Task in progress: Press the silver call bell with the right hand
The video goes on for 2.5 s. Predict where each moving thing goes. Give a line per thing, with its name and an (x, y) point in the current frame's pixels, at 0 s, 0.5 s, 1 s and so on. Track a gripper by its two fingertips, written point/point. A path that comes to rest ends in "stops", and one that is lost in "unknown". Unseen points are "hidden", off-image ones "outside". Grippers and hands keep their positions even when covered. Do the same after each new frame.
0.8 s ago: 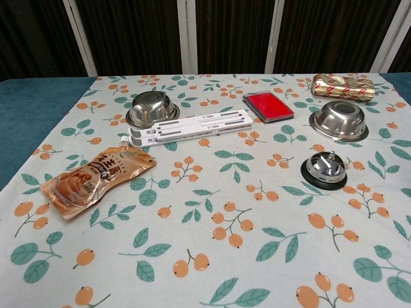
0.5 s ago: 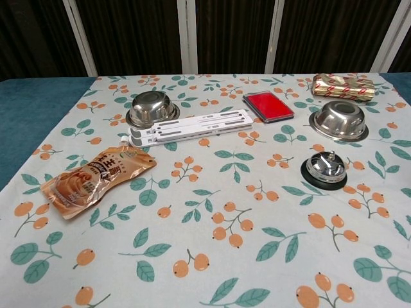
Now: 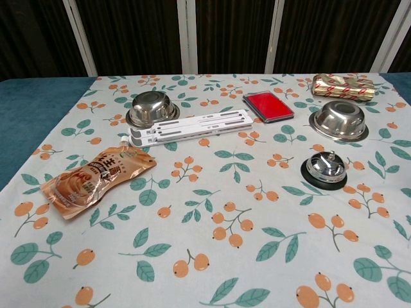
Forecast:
right gripper: outside outside (342, 125)/(371, 167) (333, 148)/(366, 193) (328, 135)/(357, 178) outside

